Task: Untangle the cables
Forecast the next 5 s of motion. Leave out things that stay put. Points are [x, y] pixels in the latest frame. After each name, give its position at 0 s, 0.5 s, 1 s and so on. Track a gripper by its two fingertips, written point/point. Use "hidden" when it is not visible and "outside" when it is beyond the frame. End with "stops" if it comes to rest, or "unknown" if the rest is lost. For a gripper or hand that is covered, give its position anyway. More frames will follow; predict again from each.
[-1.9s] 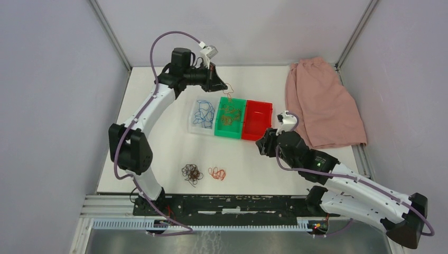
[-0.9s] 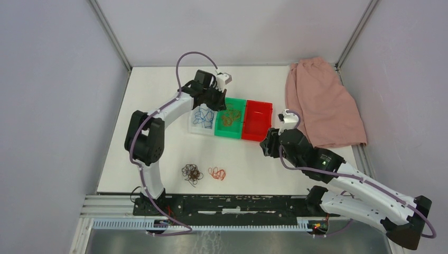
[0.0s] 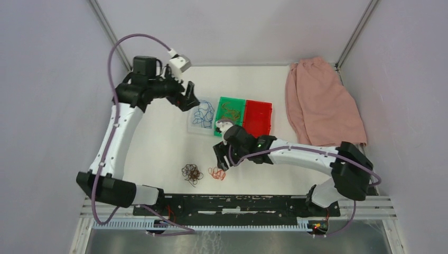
orange cable: [218, 173] [218, 169] [218, 150] [228, 117] stops
long dark brown cable: [192, 173] [192, 173] [192, 173] [192, 173] [192, 173] [193, 173] [193, 171] [193, 171] [193, 171] [193, 170] [196, 155]
dark brown cable: [192, 174] [192, 174] [192, 174] [192, 174] [192, 174] [193, 174] [193, 172] [193, 171] [193, 172] [193, 171] [196, 155]
short black cable: [192, 174] [192, 174] [192, 174] [192, 174] [192, 174] [193, 174] [193, 172] [193, 171] [193, 172] [193, 171] [196, 155]
robot's left gripper: [186, 91]/[200, 102] [169, 110]/[183, 120] [171, 125]/[183, 137] [162, 122]/[176, 134] [172, 145]/[180, 159] [186, 163]/[188, 173] [187, 165]/[187, 165] [190, 155]/[190, 155] [182, 165]/[184, 173] [184, 167]/[185, 170] [187, 144]/[187, 144]
robot's right gripper: [219, 165]/[230, 158] [221, 172]/[221, 171] [225, 140]/[225, 140] [232, 106]/[233, 106] [231, 111]/[242, 106] [232, 134]/[238, 132] [211, 148]/[219, 144] [197, 157]/[205, 153] [201, 158]/[209, 155] [209, 155]/[215, 152] [204, 150]/[213, 144]

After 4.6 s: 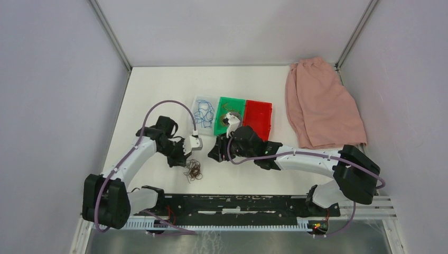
long dark brown cable: [193, 170] [197, 149] [198, 143] [197, 150] [197, 150] [197, 158] [196, 163] [198, 161] [200, 156] [196, 154] [197, 145]
dark brown cable: [193, 171] [197, 150] [198, 144] [197, 152] [197, 150] [197, 160] [196, 164] [198, 163] [200, 158] [196, 156] [197, 147]
short black cable: [193, 171] [197, 150] [198, 144] [197, 152] [197, 150] [197, 160] [196, 164] [198, 163] [200, 158] [196, 156] [197, 147]
robot's left gripper: [185, 165]/[185, 165] [187, 145]/[187, 145] [189, 144]/[189, 144] [190, 143]/[190, 143] [188, 140]/[191, 147] [192, 144]/[194, 151] [193, 142]/[193, 142] [196, 140]/[196, 140] [197, 139]/[197, 139] [197, 137]/[197, 137] [198, 130]/[198, 130]
robot's right gripper: [208, 154]/[215, 151] [202, 149]/[210, 142] [195, 152]/[202, 142] [192, 147]/[198, 139] [196, 145]/[196, 145] [195, 150]/[195, 150] [191, 154]/[191, 154] [201, 144]/[207, 135] [202, 146]/[210, 135] [194, 145]/[202, 135] [190, 144]/[199, 136]

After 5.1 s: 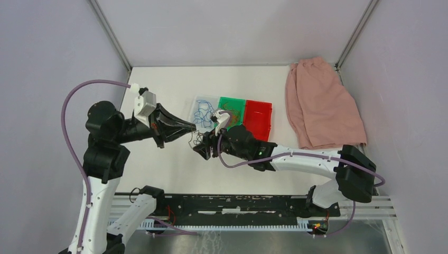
long dark brown cable: [198, 141] [199, 152] [199, 141] [197, 142] [196, 144] [197, 144] [195, 130] [190, 112] [174, 91] [152, 82] [109, 70]
dark brown cable: [199, 143] [202, 167] [202, 145] [200, 146] [199, 152] [200, 165] [201, 166] [208, 168] [214, 161] [214, 155] [217, 155]
short black cable: [199, 143] [202, 167] [202, 145] [200, 146] [199, 152] [200, 165] [201, 166] [208, 168] [214, 161] [214, 155] [217, 155]
robot's left gripper: [197, 126]/[197, 126] [192, 115]/[192, 115] [193, 120]/[193, 120] [193, 120]/[193, 120] [194, 117]/[194, 117] [191, 105]/[191, 105] [189, 88]/[189, 88] [178, 56]/[178, 56] [141, 14]/[141, 14] outside outside
robot's right gripper: [194, 147]/[203, 139] [212, 156]/[222, 151] [215, 144]/[224, 130] [192, 144]/[198, 132] [189, 144]/[191, 141] [191, 150]/[192, 148] [196, 153]/[198, 151] [200, 158]/[203, 155] [206, 161]/[211, 157] [210, 165]/[216, 161] [216, 166]/[221, 163]

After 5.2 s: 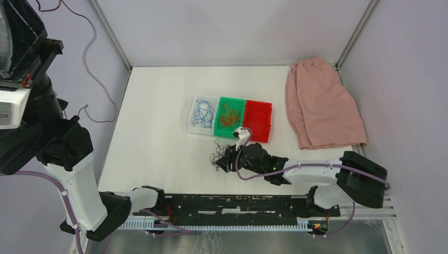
long dark brown cable: [87, 65] [144, 85] [190, 86] [183, 94] [206, 91] [235, 99] [254, 110] [256, 110] [255, 112] [255, 115] [254, 118]
robot's left gripper: outside [120, 7]/[120, 7] [165, 31]/[165, 31] [172, 41]/[172, 41] [171, 41]/[171, 41] [191, 83]/[199, 101] [192, 113]/[198, 132] stops
robot's right gripper: [216, 161]/[223, 158] [205, 143]/[215, 131] [214, 121]/[223, 114] [200, 132]/[209, 119] [199, 128]/[199, 128] [235, 93]/[235, 93] [256, 87]/[256, 87] [259, 88]/[259, 88] [255, 94]/[255, 94] [257, 92]/[257, 92] [253, 94]/[253, 94]

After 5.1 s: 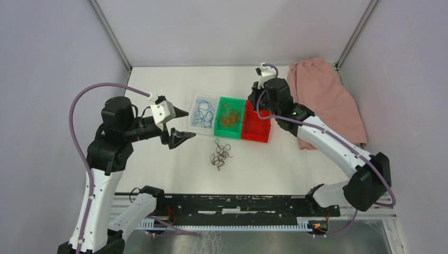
dark brown cable: [221, 155] [221, 155] [221, 155] [221, 155] [220, 155] [221, 152] [216, 149] [208, 148] [204, 148] [200, 146] [203, 143]
short black cable: [221, 156] [221, 156] [221, 156] [221, 156] [220, 156] [221, 153] [216, 150] [209, 148] [205, 149] [202, 147] [206, 147]
robot's left gripper: [189, 114]/[196, 133] [189, 114]/[196, 133] [189, 114]/[196, 133] [189, 114]/[196, 133] [190, 116]/[196, 134] [190, 130]/[196, 147] [193, 137]/[197, 150] [194, 141]/[198, 155] [193, 140]/[196, 152] [193, 137]/[196, 145] [192, 137]/[192, 137]
robot's right gripper: [250, 97]/[250, 97] [251, 99]/[251, 99] [249, 104]/[257, 103] [250, 106]/[257, 105] [223, 149]/[229, 146] [224, 146]/[224, 146] [216, 144]/[216, 144] [210, 138]/[210, 138] [206, 138]/[206, 138] stops

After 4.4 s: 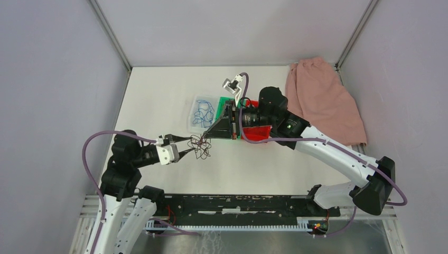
dark brown cable: [200, 146] [202, 143] [207, 141] [209, 131] [182, 97] [174, 91] [191, 115] [199, 130] [211, 111] [238, 104] [257, 111]
short black cable: [202, 147] [206, 147] [214, 147] [230, 149] [237, 156] [239, 159] stops
robot's left gripper: [193, 138]/[196, 147] [193, 137]/[193, 138] [185, 136]/[185, 136] [179, 118]/[179, 118] [162, 79]/[162, 79] [170, 85]/[170, 85] [184, 107]/[184, 107] [188, 116]/[188, 116] [185, 114]/[191, 127] [184, 119]/[192, 138] [183, 118]/[191, 138]
robot's right gripper: [204, 135]/[204, 135] [204, 133]/[204, 133] [223, 141]/[223, 141] [243, 146]/[243, 146] [238, 157]/[240, 155] [216, 136]/[226, 126] [208, 126]/[214, 113] [194, 133]/[195, 121] [196, 120]/[196, 120] [246, 98]/[246, 98] [254, 104]/[254, 104]

